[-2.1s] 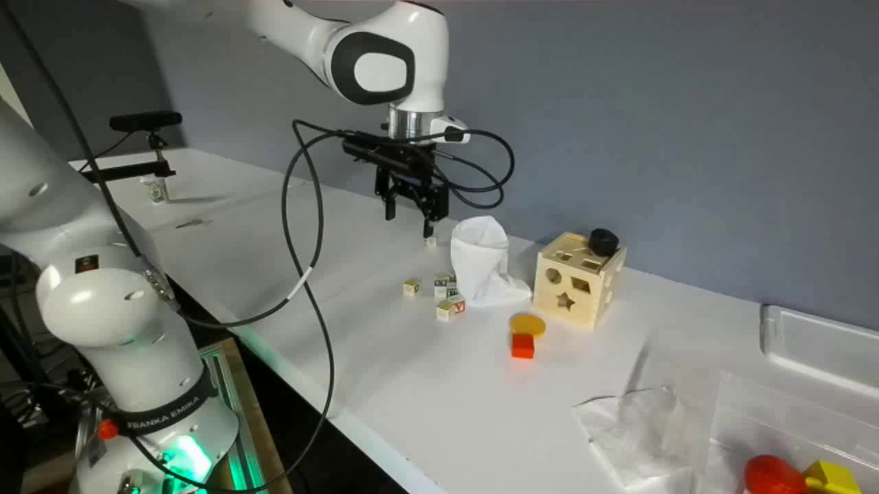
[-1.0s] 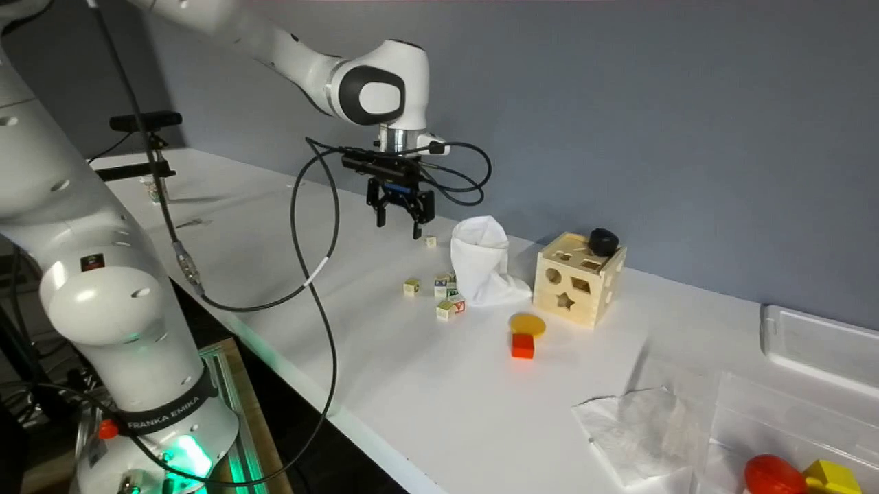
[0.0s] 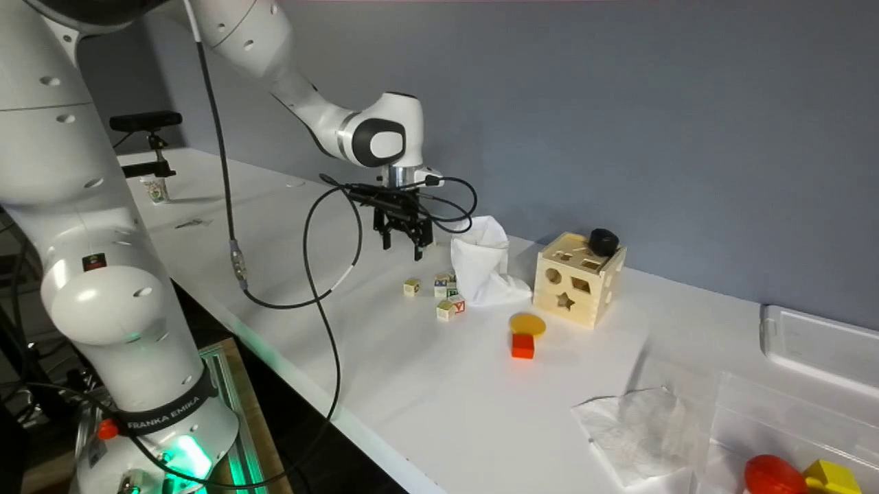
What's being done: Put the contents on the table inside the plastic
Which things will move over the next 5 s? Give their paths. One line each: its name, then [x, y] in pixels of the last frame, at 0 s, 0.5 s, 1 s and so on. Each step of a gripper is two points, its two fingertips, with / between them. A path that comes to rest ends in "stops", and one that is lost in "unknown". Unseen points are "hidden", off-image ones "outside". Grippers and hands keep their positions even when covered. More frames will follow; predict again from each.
yellowish wooden letter block: [411, 287] [411, 287] [411, 287] [411, 278] [411, 252] [430, 232] [455, 216] [475, 222] hidden hidden hidden
gripper: [418, 258]/[390, 249] [415, 277]/[390, 267] [420, 286]/[395, 277] [418, 287]/[404, 284] [418, 259]/[408, 257] [434, 217]/[425, 214] [460, 216]/[453, 212] [481, 222]/[473, 217] [471, 231]/[461, 225] [478, 212]/[456, 202] [428, 201]/[405, 190]

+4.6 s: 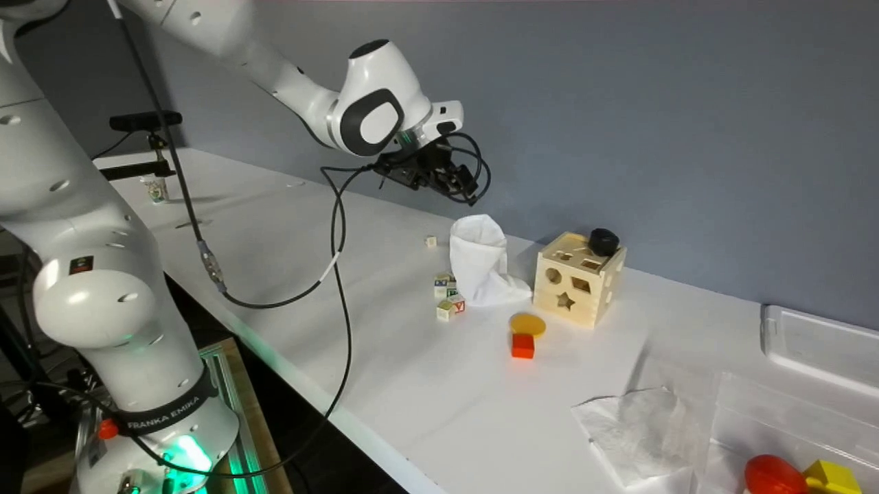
pale wooden letter block: [445, 310] [445, 310] [445, 310] [445, 310] [445, 310] [445, 310] [445, 310] [444, 309] [438, 305] [422, 279] [429, 247]
gripper: [473, 203]/[448, 194] [420, 204]/[397, 193] [404, 241]/[382, 227] [410, 269]/[383, 262] [427, 285]/[397, 280] [445, 303]/[415, 295] [450, 316]/[424, 307] [453, 315]/[434, 308] [446, 309]/[435, 306] [424, 284]/[412, 281] [432, 247]/[421, 244]

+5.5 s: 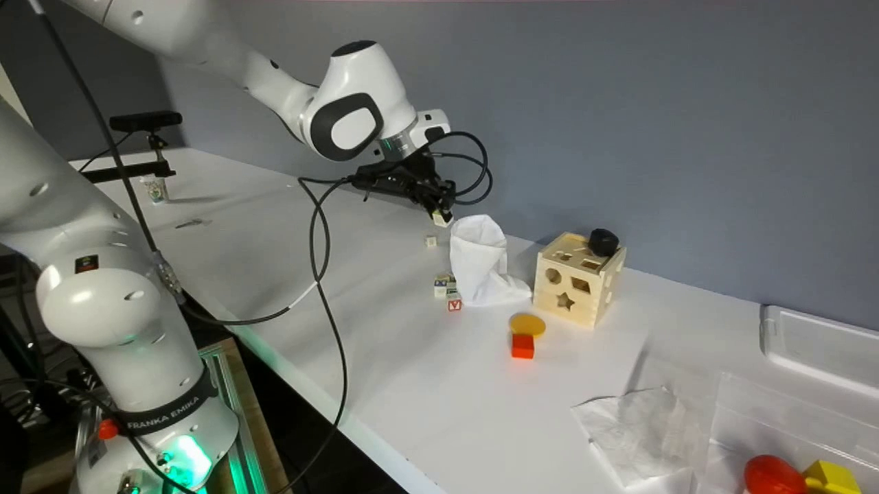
pale wooden letter block: [441, 217] [462, 211] [468, 220] hidden hidden hidden hidden hidden hidden hidden hidden
gripper: [448, 219]/[436, 217] [470, 211]/[458, 210] [476, 221]/[465, 219] [479, 222]/[461, 219] [479, 204]/[449, 201] [430, 207]/[401, 199] [403, 228]/[381, 212] [409, 263]/[401, 243] [425, 280]/[421, 259] [429, 279]/[425, 259] [441, 284]/[436, 264]

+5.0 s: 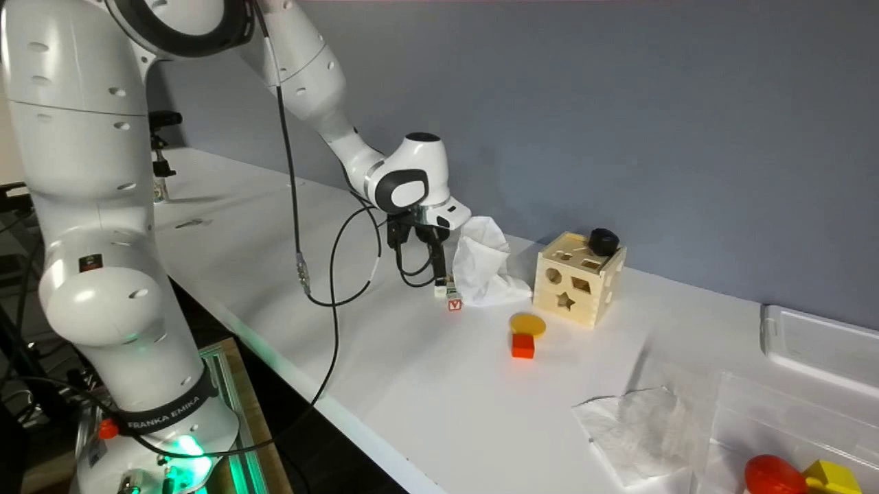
wooden letter block with dark print: [441, 288] [441, 288] [441, 288] [441, 288] [440, 287] [439, 285] [439, 279] [438, 273] [451, 242] [466, 209] [474, 204]
gripper: [441, 284]/[436, 264] [444, 287]/[440, 267] [444, 288]/[441, 267] [442, 282]/[440, 262] [437, 282]/[436, 263] [438, 287]/[437, 268] [444, 291]/[443, 273] [442, 277]/[441, 263] [443, 232]/[442, 216] [468, 192]/[467, 174] [483, 211]/[484, 191]

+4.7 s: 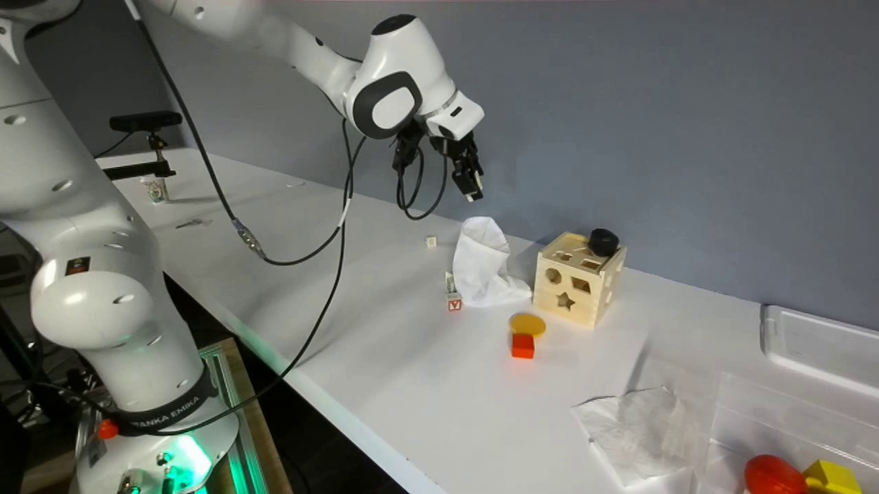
wooden letter block with dark print: [472, 193] [475, 214] [477, 235] hidden hidden hidden hidden hidden hidden hidden hidden
gripper: [479, 197]/[479, 177] [483, 224]/[485, 203] [483, 246]/[485, 226] [496, 241]/[496, 222] [502, 240]/[500, 221] [491, 244]/[489, 226] [482, 251]/[482, 234] [480, 251]/[480, 227] [486, 239]/[488, 214] [495, 234]/[488, 211] [501, 235]/[484, 211]

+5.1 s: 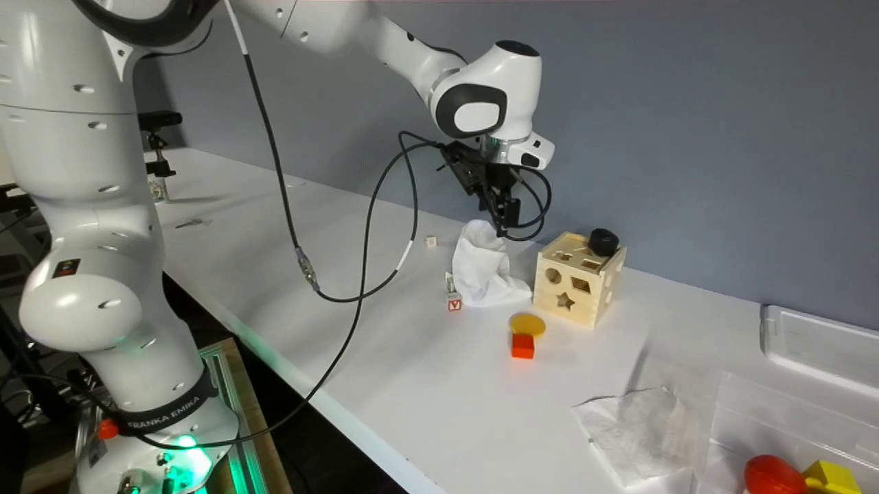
white plastic bag: [486, 268] [486, 268] [486, 268] [486, 268] [486, 268] [486, 265] [490, 252] [493, 247] [490, 255] [483, 278] [482, 280]
gripper: [501, 236]/[485, 212] [525, 249]/[503, 228] [527, 262]/[504, 241] [521, 259]/[499, 240] [503, 260]/[495, 251] [503, 249]/[503, 249] [511, 217]/[510, 216] [510, 208]/[510, 208] [510, 217]/[507, 214] [515, 221]/[498, 208] [495, 226]/[473, 206]

